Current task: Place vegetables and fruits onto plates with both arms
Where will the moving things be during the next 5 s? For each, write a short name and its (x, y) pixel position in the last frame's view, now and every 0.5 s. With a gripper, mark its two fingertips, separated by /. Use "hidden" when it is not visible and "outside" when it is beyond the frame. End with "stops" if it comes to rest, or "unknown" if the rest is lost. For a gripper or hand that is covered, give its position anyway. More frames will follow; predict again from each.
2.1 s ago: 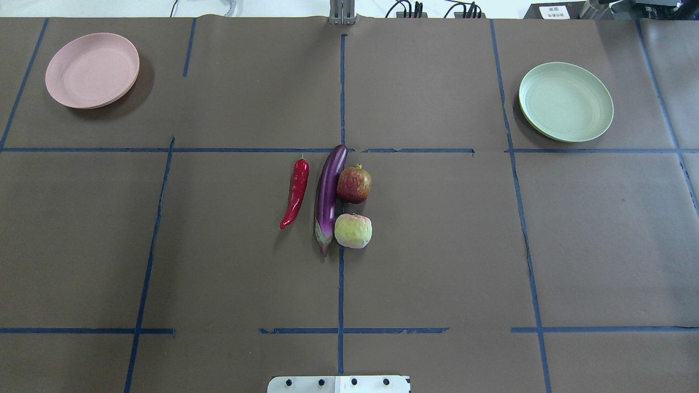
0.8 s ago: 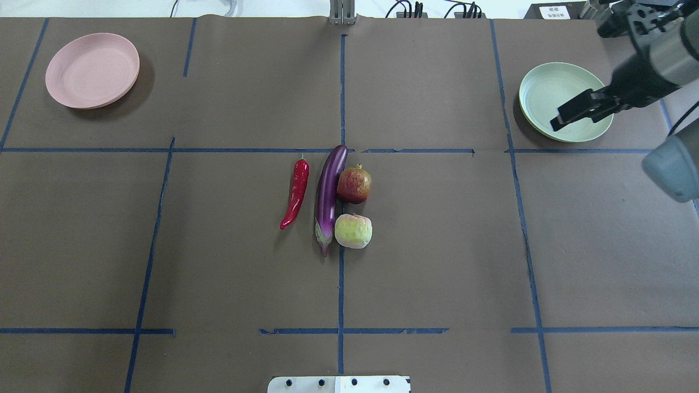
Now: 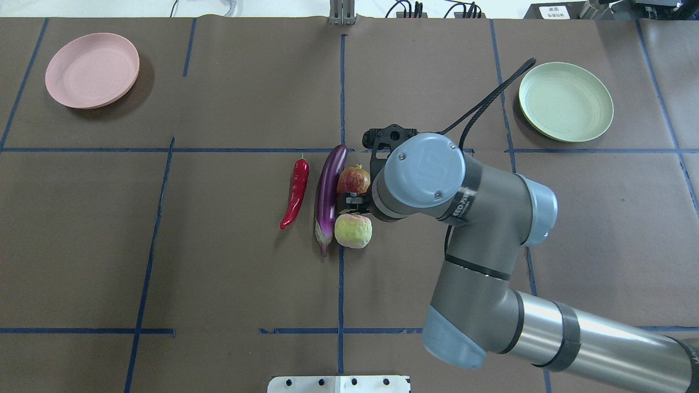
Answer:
pale green peach: (353, 230) (353, 230) (353, 230) (353, 230) (357, 218) (387, 172) (469, 111) (555, 79) (583, 100) (594, 114) (592, 114)
robot's right gripper: (354, 208)/(399, 207) (327, 215)/(370, 214) (331, 222)/(372, 219) (335, 228)/(375, 225) (332, 225)/(367, 221) (357, 173)/(396, 169) (449, 98)/(484, 88) (535, 83)/(562, 71) (565, 104)/(589, 93) (576, 117)/(602, 105) (590, 100)/(622, 90)

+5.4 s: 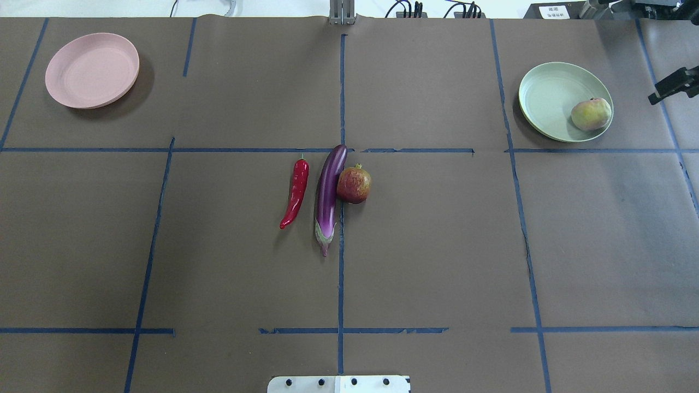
purple eggplant: (328, 198) (328, 198) (328, 198) (328, 198) (328, 198) (328, 198) (319, 186) (263, 123) (192, 70) (135, 61) (80, 52)
robot's left gripper: outside outside (119, 151)/(159, 159) (234, 189)/(277, 189) (302, 221)/(343, 219) (309, 230)/(343, 228) (313, 216)/(329, 215) (253, 152)/(269, 147) (154, 82)/(167, 77) (85, 71)/(98, 69) (62, 74)/(85, 73)
robot's right gripper: (645, 101)/(679, 95) outside outside outside outside outside outside outside outside stops

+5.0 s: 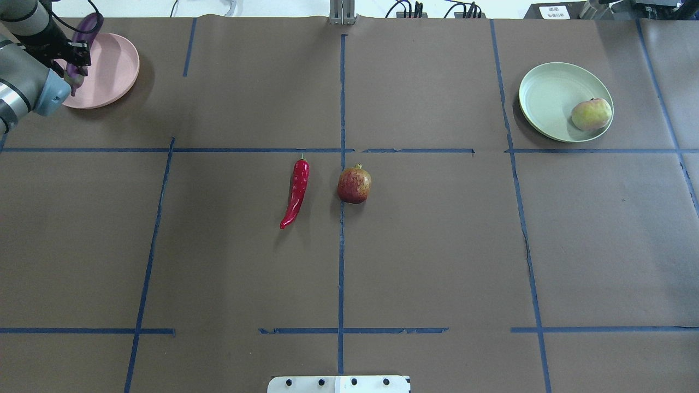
red pomegranate: (354, 184) (354, 184) (354, 184) (354, 184) (354, 184) (354, 184) (354, 184) (359, 170) (364, 154) (370, 138) (466, 96)
robot's left gripper: (63, 74)/(84, 73) (25, 66)/(65, 65) (7, 65)/(49, 68) (1, 69)/(46, 73) (12, 77)/(56, 81) (17, 81)/(60, 85) (17, 81)/(61, 85) (18, 81)/(61, 85) (18, 82)/(62, 86) (26, 85)/(70, 88) (39, 93)/(82, 95)
robot's right gripper: outside outside (683, 142)/outside (562, 125)/(598, 120) (438, 135)/(481, 131) (346, 154)/(390, 152) (322, 165)/(364, 163) (331, 181)/(370, 178) (335, 190)/(371, 186) (351, 154)/(384, 150) (447, 90)/(480, 79)

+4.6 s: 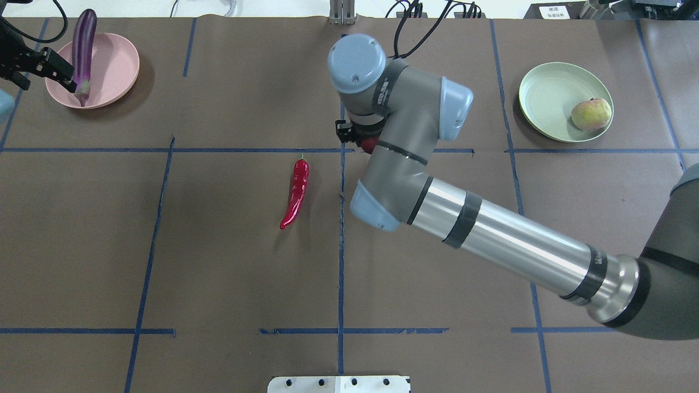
red pomegranate: (370, 136) (480, 90) (539, 82) (545, 92) stops
red chili pepper: (296, 193) (296, 193) (296, 193) (296, 193) (296, 193) (296, 193) (296, 193) (296, 193) (301, 193) (290, 172) (258, 126)
robot's left gripper: (29, 86)/(72, 89) (39, 93)/(82, 96) (43, 96)/(85, 98) (46, 99)/(89, 102) (59, 99)/(101, 103) (130, 124)/(168, 128) (211, 152)/(251, 151) (273, 183)/(312, 182) (291, 190)/(322, 189) (296, 183)/(309, 183) (243, 115)/(256, 114)
robot's right gripper: (359, 145)/(393, 140) (462, 85)/(495, 73) (522, 91)/(551, 79) (530, 101)/(559, 89) (555, 73)/(591, 64) (639, 91)/(680, 85) outside outside outside outside outside

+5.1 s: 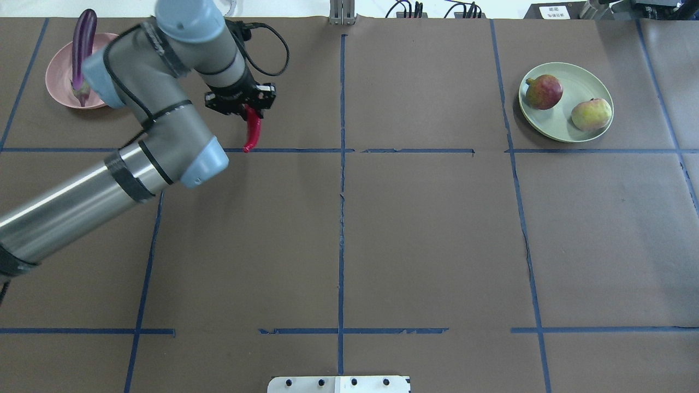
red chili pepper: (250, 115) (118, 63) (99, 77) (104, 82) stops
robot's left gripper: (217, 97)/(231, 96) (112, 60)/(126, 61) (93, 69)/(112, 71) (74, 62)/(112, 65) (26, 62)/(62, 67) outside/(13, 95) outside outside outside outside outside

